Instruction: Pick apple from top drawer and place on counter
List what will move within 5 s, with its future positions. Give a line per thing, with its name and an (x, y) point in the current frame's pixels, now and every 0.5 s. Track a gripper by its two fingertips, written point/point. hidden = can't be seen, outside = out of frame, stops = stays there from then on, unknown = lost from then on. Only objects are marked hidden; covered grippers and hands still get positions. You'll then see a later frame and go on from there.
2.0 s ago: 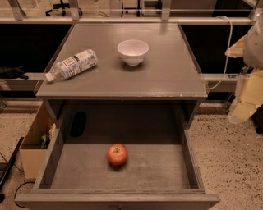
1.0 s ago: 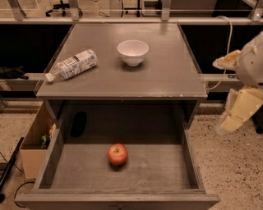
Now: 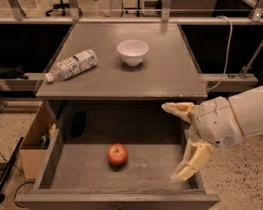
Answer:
robot gripper: (162, 106)/(173, 180) (159, 111)/(166, 183) (148, 125)/(148, 193) (144, 137)/(134, 195) (138, 137)/(124, 189) (133, 131)/(116, 178) (129, 130)/(113, 175) (129, 132)/(112, 174) (128, 135)/(111, 175) (126, 137)/(107, 173) (124, 137)/(106, 168)

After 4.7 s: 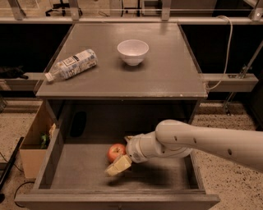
red apple: (118, 155) (117, 153) (116, 152) (115, 153) (115, 153) (116, 152) (122, 144) (131, 130) (136, 116) (139, 103) (138, 90)
robot gripper: (125, 137)/(106, 173) (124, 137)/(107, 166) (120, 141)/(107, 163) (116, 145)/(106, 163) (116, 145)/(106, 163) (117, 144)/(108, 163) (123, 136)/(114, 156) (132, 121)/(121, 143) (139, 106)/(126, 129) (141, 94)/(128, 117) (140, 81)/(127, 103)

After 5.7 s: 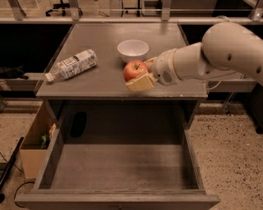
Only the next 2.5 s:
robot gripper: (139, 64)/(126, 84) (140, 64)/(128, 83) (142, 64)/(130, 82) stops

